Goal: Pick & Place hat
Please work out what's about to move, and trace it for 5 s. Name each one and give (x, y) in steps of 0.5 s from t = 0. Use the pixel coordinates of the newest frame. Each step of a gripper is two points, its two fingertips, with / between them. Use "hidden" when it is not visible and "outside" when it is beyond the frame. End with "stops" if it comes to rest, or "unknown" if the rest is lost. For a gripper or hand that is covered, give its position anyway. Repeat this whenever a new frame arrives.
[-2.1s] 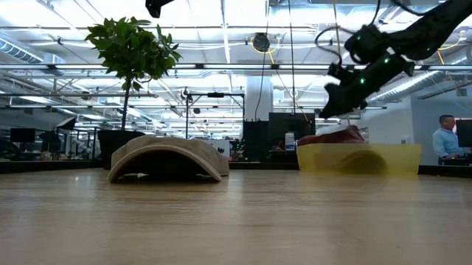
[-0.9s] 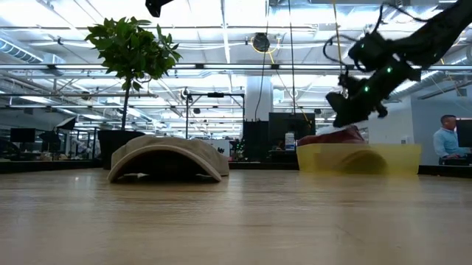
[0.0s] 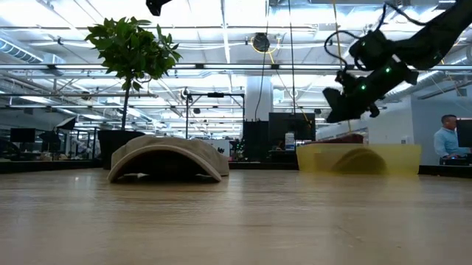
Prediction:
right gripper: (327, 121)/(330, 122) (336, 148)/(339, 149) (336, 148)/(339, 149) (340, 141)/(343, 142) (345, 132)/(348, 133) (344, 124)/(348, 126) (341, 120)/(344, 121) (336, 122)/(340, 124) (333, 121)/(336, 122) (339, 115)/(340, 115) (346, 109)/(345, 107)

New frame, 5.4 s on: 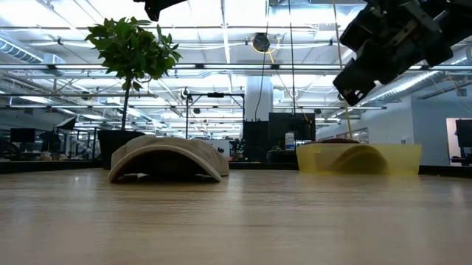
tan baseball cap: hidden hidden hidden hidden hidden hidden hidden hidden (457, 168) (399, 112) (348, 101)
right gripper: (352, 104)/(348, 101) (408, 92)/(388, 80) outside outside outside outside outside outside outside (427, 89)/(423, 87) (357, 88)/(354, 87)

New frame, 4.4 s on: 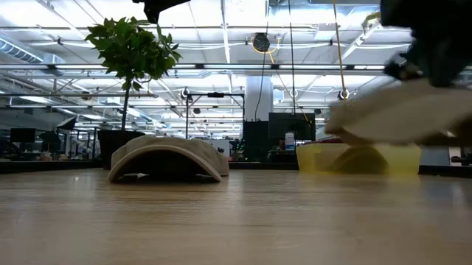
tan baseball cap: (409, 114) (357, 102) (337, 116) (337, 138) (337, 142) stops
left gripper: outside outside outside (192, 2)/(188, 4) (192, 3)/(188, 5) (192, 3)/(188, 5) (192, 3)/(188, 5) (196, 3)/(193, 8) (206, 4)/(205, 14) (209, 1)/(209, 14) (208, 0)/(209, 13)
right gripper: (442, 89)/(437, 88) (368, 88)/(365, 86) (344, 105)/(341, 104) (343, 128)/(341, 126) (345, 132)/(343, 131) (341, 131)/(339, 130) (331, 122)/(331, 122) (331, 120)/(331, 120) (351, 134)/(347, 132) (355, 136)/(351, 134) (335, 122)/(334, 123)

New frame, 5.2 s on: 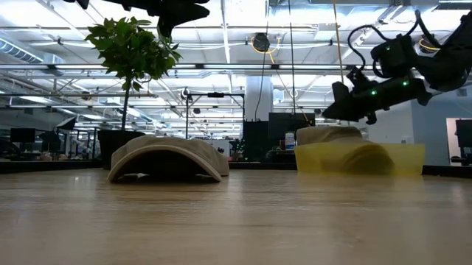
tan baseball cap: (169, 158) (169, 158) (169, 158) (169, 158) (169, 158) (169, 158) (169, 158) (170, 158) (182, 150) (231, 113) (244, 91)
left gripper: (209, 1)/(209, 13) (208, 0)/(209, 12) (208, 1)/(208, 14) (195, 31)/(196, 39) (173, 95)/(177, 95) (166, 133)/(170, 132) (161, 146)/(166, 144) (161, 145)/(166, 144) (173, 134)/(178, 132) (215, 92)/(218, 91) (230, 76)/(233, 74)
right gripper: (322, 114)/(324, 116) (320, 134)/(323, 135) (294, 104)/(296, 107) (280, 85)/(282, 88) (286, 74)/(288, 77) (292, 61)/(294, 64) (292, 63)/(294, 66) (292, 64)/(294, 67) (293, 62)/(295, 65) (300, 48)/(303, 51) (308, 40)/(310, 43)

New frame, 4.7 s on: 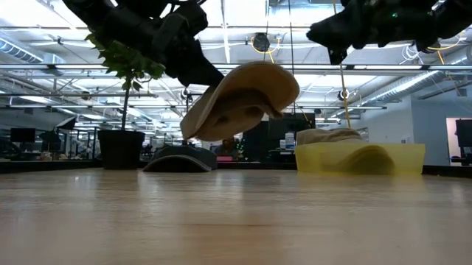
tan baseball cap: (239, 101) (248, 85) (255, 66) (314, 107) (354, 145) (359, 159) (358, 160) (358, 160) (357, 159) (356, 158) (334, 111)
left gripper: (226, 84)/(229, 82) (233, 70)/(235, 68) (243, 50)/(245, 49) (302, 86)/(305, 84) (343, 124)/(347, 122) (350, 131)/(353, 128) (295, 96)/(300, 93) (265, 79)/(269, 76) (244, 69)/(248, 66) (223, 59)/(227, 56) (220, 56)/(223, 53)
right gripper: (307, 34)/(309, 37) (309, 43)/(311, 46) (312, 34)/(314, 37) (330, 53)/(332, 55) (348, 76)/(351, 77) (357, 93)/(354, 82) (346, 107)/(347, 91) (346, 118)/(347, 104) (350, 128)/(348, 119) (353, 138)/(350, 133) (333, 95)/(330, 92)

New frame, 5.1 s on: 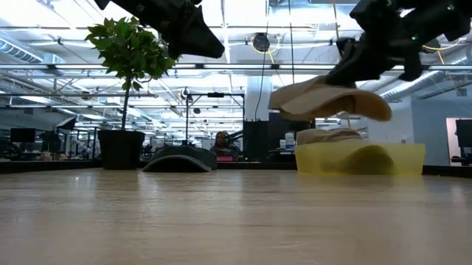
tan baseball cap: (329, 99) (334, 113) (337, 129) (337, 133) (335, 130) stops
left gripper: (221, 56)/(223, 53) (221, 56)/(223, 53) (221, 56)/(223, 53) (221, 56)/(223, 53) (220, 57)/(223, 54) (218, 58)/(222, 55) (224, 49)/(226, 47) (233, 34)/(233, 37) (235, 32)/(235, 35) (235, 32)/(235, 36) (235, 34)/(232, 39)
right gripper: (328, 83)/(325, 81) (329, 102)/(326, 99) (334, 119)/(331, 116) (335, 121)/(332, 116) (335, 113)/(331, 105) (342, 103)/(332, 93) (329, 96)/(331, 99) (349, 129)/(346, 127) (351, 140)/(348, 137) (348, 132)/(345, 130) (361, 137)/(353, 131)

